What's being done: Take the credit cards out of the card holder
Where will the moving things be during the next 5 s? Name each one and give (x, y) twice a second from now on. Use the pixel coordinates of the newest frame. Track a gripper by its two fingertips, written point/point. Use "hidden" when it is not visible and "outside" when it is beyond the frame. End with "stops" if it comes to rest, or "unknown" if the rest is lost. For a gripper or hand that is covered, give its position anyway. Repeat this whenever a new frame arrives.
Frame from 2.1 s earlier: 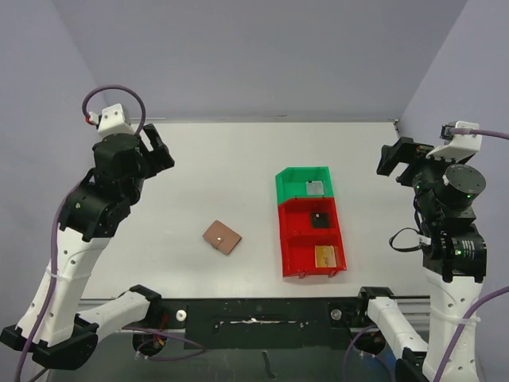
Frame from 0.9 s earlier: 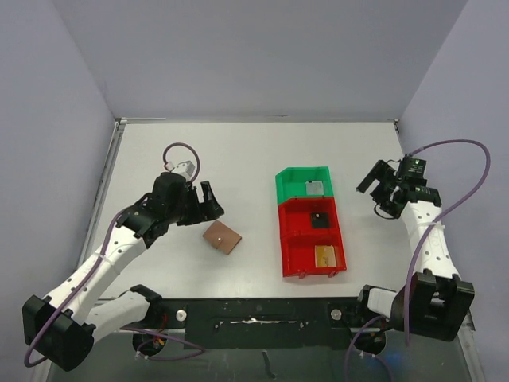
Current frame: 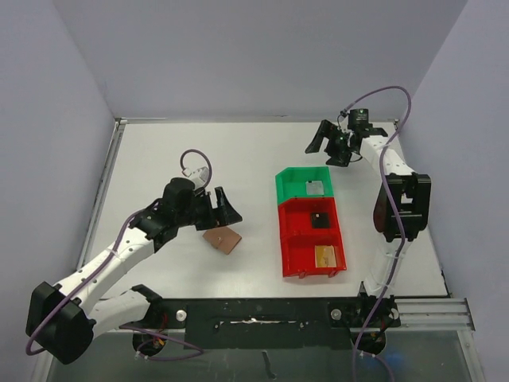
joined green and red bins: (309, 221) (309, 221) (309, 222) (308, 223) (303, 224) (301, 225) (301, 225) (300, 224) (294, 217) (281, 202) (271, 184)
robot's left gripper: (224, 222)/(241, 218) (234, 231)/(251, 228) (238, 233)/(256, 231) (239, 233)/(256, 230) (238, 236)/(255, 232) (217, 223)/(236, 219) (203, 222)/(223, 216) (204, 223)/(224, 217) (204, 224)/(225, 218) (204, 225)/(225, 220) (202, 229)/(222, 222)
robot's right gripper: (305, 151)/(324, 163) (287, 149)/(308, 158) (327, 160)/(348, 173) (299, 164)/(318, 176) (275, 151)/(298, 157) (295, 200)/(318, 214) (294, 230)/(313, 246) (295, 228)/(307, 240) (298, 227)/(303, 231) (295, 207)/(300, 210) (283, 187)/(288, 188)

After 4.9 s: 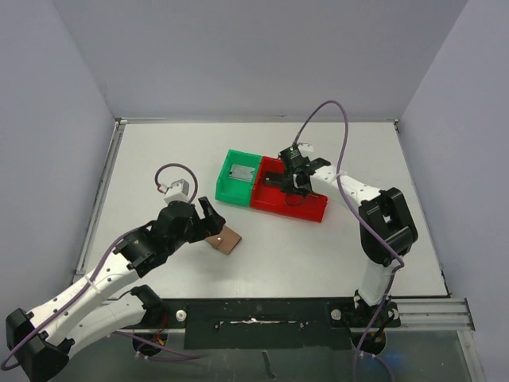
brown leather card holder: (222, 237) (222, 237) (222, 237) (222, 237) (222, 237) (235, 242) (252, 249) (264, 254) stops
robot's left gripper: (203, 226)/(224, 220) (200, 230)/(220, 223) (195, 230)/(216, 221) (182, 244)/(203, 229) (187, 249)/(209, 234) (198, 252)/(213, 242) (227, 244)/(241, 239) (241, 249)/(256, 246) (253, 252)/(265, 251) (254, 254)/(263, 254) (256, 254)/(260, 254)
robot's right gripper: (286, 191)/(291, 192) (277, 185)/(289, 185) (274, 176)/(297, 176) (232, 214)/(250, 212) (223, 227)/(234, 226) (233, 244)/(236, 243) (265, 255)/(267, 256) (276, 248)/(284, 251) (273, 251)/(280, 255) (271, 252)/(275, 254) (271, 253)/(274, 254)

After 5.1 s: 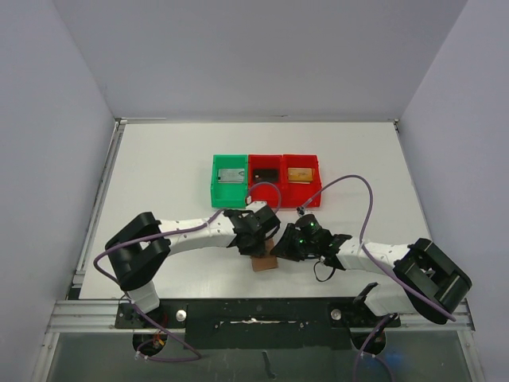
brown leather card holder: (263, 255) (263, 254) (263, 254) (263, 254) (263, 254) (263, 254) (264, 252) (267, 250) (278, 247) stops
robot's left gripper: (256, 254)/(260, 254) (252, 254)/(255, 254) (240, 254)/(256, 252) (245, 251)/(260, 250) (240, 257)/(245, 256) (247, 254)/(247, 254) (249, 248)/(249, 248) (257, 244)/(257, 244) (270, 241)/(270, 241) (271, 238)/(271, 238) (251, 245)/(251, 245)
robot's right gripper: (271, 253)/(273, 254) (272, 253)/(273, 254) (272, 253)/(273, 254) (272, 253)/(273, 254) (272, 253)/(274, 254) (272, 253)/(274, 254) (269, 244)/(286, 251) (289, 217)/(309, 228) (313, 209)/(336, 221) (300, 209)/(319, 217) (280, 190)/(300, 193)

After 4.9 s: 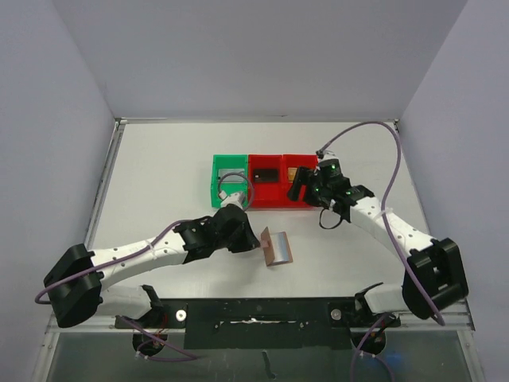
brown leather card holder: (276, 247) (270, 248) (269, 249) (268, 249) (267, 250) (267, 250) stops
robot's left gripper: (259, 244)/(259, 244) (243, 247)/(243, 247) (239, 251)/(239, 251) (239, 251)/(239, 251) (238, 251)/(238, 251) (238, 251)/(238, 251) (237, 252)/(237, 252) (237, 254)/(237, 254) (237, 253)/(237, 253) (231, 259)/(240, 255) (233, 259)/(248, 252)
robot's right gripper: (288, 194)/(307, 199) (279, 186)/(298, 188) (284, 190)/(295, 191) (283, 190)/(299, 190) (276, 219)/(294, 223) (268, 236)/(282, 242) (266, 242)/(279, 247) (259, 244)/(271, 247) (238, 244)/(250, 247) (246, 249)/(252, 252) (250, 247)/(256, 250)

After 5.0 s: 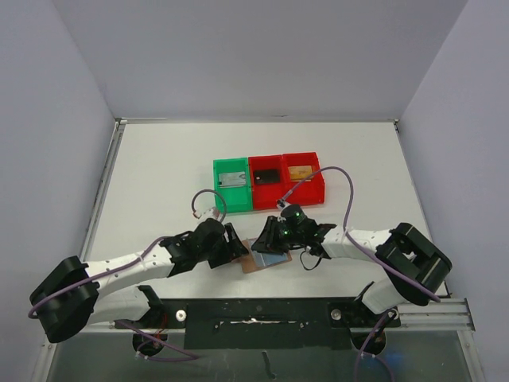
robot's right gripper: (252, 248)/(255, 250) (246, 244)/(256, 249) (254, 236)/(259, 239) (273, 243)/(276, 244) (260, 251)/(262, 252) (250, 253)/(253, 254) (250, 248)/(254, 249) (273, 234)/(283, 239) (270, 248)/(279, 251) (265, 248)/(272, 250) (250, 249)/(258, 252)

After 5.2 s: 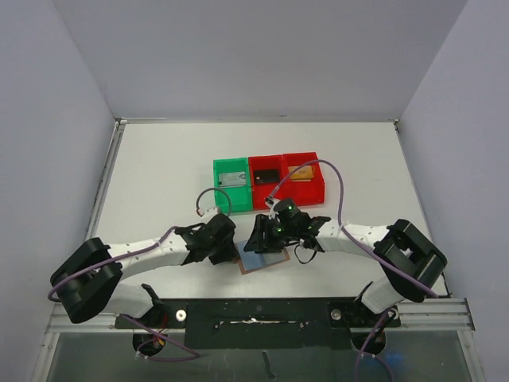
robot's left gripper: (232, 258)/(238, 256) (224, 260)/(232, 257) (228, 254)/(241, 249) (227, 256)/(244, 251) (228, 257)/(239, 255) (231, 257)/(239, 255) (230, 257)/(238, 255) (216, 257)/(229, 252) (223, 253)/(237, 247) (229, 254)/(242, 251) (231, 255)/(240, 253)
robot's right gripper: (245, 249)/(253, 251) (249, 237)/(258, 239) (273, 236)/(283, 240) (271, 239)/(281, 243) (268, 249)/(277, 251) (263, 248)/(271, 250) (248, 244)/(255, 246) (235, 242)/(242, 245) (259, 233)/(269, 236) (270, 240)/(281, 243) (268, 247)/(278, 249)

